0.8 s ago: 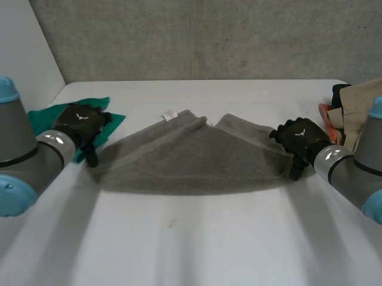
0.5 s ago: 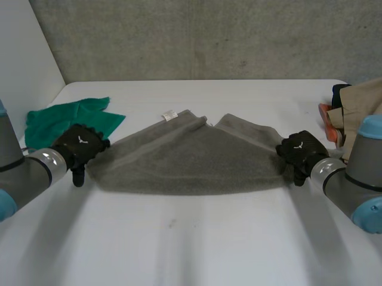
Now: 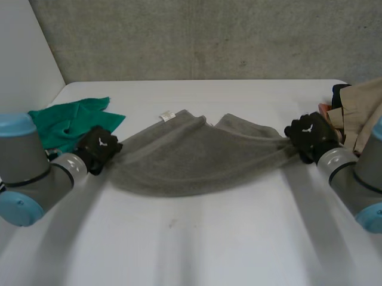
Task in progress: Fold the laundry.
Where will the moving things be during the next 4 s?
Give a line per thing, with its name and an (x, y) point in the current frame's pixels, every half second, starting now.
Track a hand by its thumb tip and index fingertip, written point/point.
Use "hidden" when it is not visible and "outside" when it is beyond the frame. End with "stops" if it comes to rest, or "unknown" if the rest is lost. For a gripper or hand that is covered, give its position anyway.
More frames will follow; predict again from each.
gray towel: (199, 155) (187, 155) (175, 148) (165, 125) (201, 165) (210, 61) (211, 77) (213, 132) (210, 149)
left robot hand: (99, 170)/(119, 147) (104, 135)/(120, 115) (112, 95)/(125, 76) (131, 44)/(145, 21) (125, 123)/(130, 111) outside outside (109, 132)/(110, 122) (86, 171)/(93, 159)
right robot hand: (305, 160)/(288, 135) (278, 122)/(268, 81) (253, 113)/(247, 61) (235, 192)/(232, 157) (288, 152)/(276, 137) (312, 51)/(303, 31) (302, 86)/(299, 65) (286, 160)/(289, 138) (316, 189)/(306, 171)

